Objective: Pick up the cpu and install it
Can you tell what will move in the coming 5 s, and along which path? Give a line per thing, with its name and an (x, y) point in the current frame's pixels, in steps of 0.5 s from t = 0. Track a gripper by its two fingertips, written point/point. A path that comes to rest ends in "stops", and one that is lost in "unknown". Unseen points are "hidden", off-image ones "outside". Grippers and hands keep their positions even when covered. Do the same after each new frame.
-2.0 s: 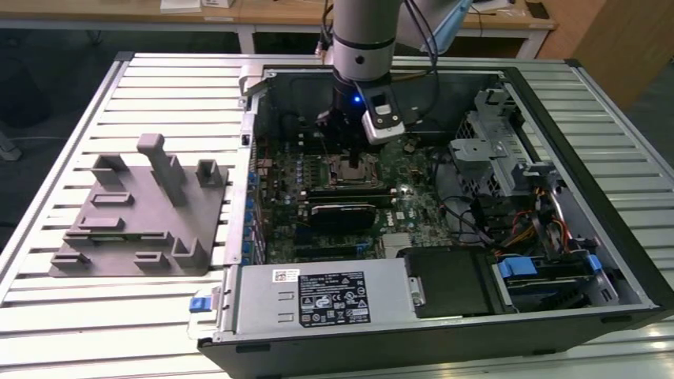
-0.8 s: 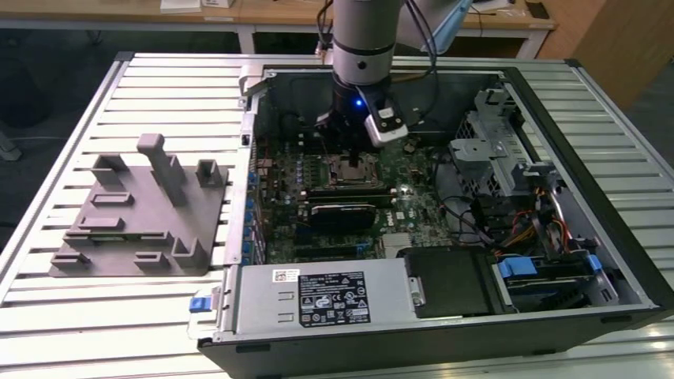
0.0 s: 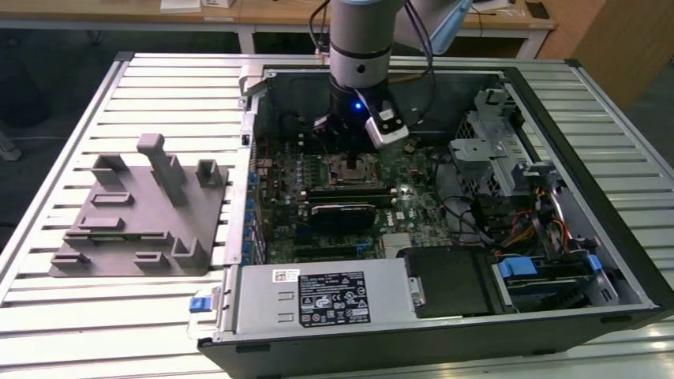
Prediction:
gripper: (351, 170)/(350, 170) (345, 170)/(344, 170) (340, 172)/(339, 172) (337, 174)/(337, 174) (336, 175)/(335, 175) (335, 176)/(335, 176) (338, 176)/(337, 176) stops

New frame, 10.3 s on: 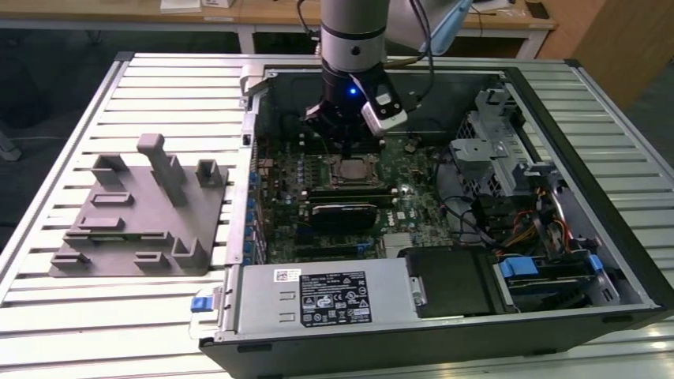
gripper: (346, 161)/(345, 161) (342, 161)/(342, 161) (339, 161)/(338, 161) (335, 161)/(335, 161) (332, 161)/(332, 161) (329, 161)/(328, 161) (325, 161)/(325, 161) (322, 158)/(322, 158) (318, 154)/(318, 154) (315, 150)/(315, 150) (315, 146)/(314, 146)

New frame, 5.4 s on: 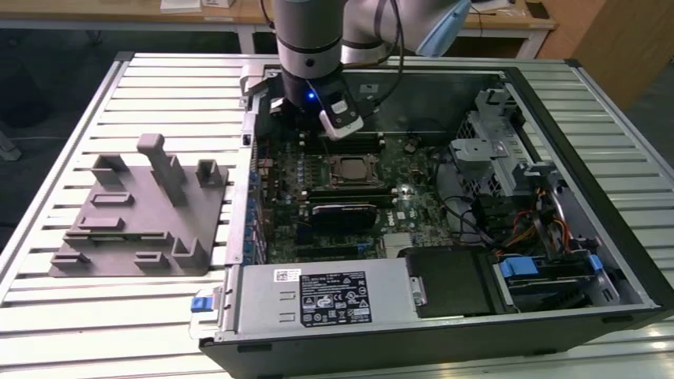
metal CPU socket locking lever: (325, 144) (328, 143) (335, 143) (347, 148) stops
gripper: (315, 146)/(314, 146) (319, 146)/(319, 146) (329, 146)/(329, 146) (338, 146)/(338, 146) (340, 146)/(340, 146) (341, 147)/(340, 147) (342, 149)/(342, 149) (345, 151)/(345, 151) stops

